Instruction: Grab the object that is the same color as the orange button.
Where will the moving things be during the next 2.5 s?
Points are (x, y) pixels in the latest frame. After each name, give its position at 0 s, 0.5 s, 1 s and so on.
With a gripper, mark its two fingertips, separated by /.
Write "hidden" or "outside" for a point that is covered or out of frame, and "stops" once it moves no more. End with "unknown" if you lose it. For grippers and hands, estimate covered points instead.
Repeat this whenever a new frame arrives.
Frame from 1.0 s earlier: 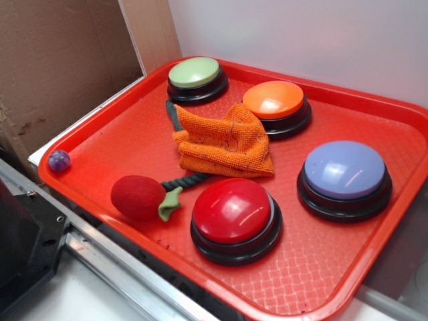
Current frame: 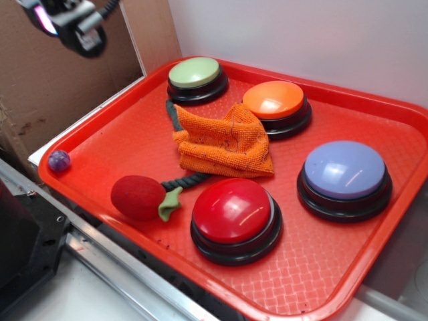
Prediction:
orange cloth: (224, 144) (224, 144) (226, 145) (235, 145) (231, 145) (203, 123)
dark green rope: (191, 150) (191, 150) (191, 150) (190, 146) (183, 146) (176, 144)
robot's right gripper: (62, 32)/(93, 45) (140, 79)/(163, 99) (190, 128)/(213, 153) (217, 133)/(241, 157) (215, 136)/(235, 154) (182, 116)/(197, 126)

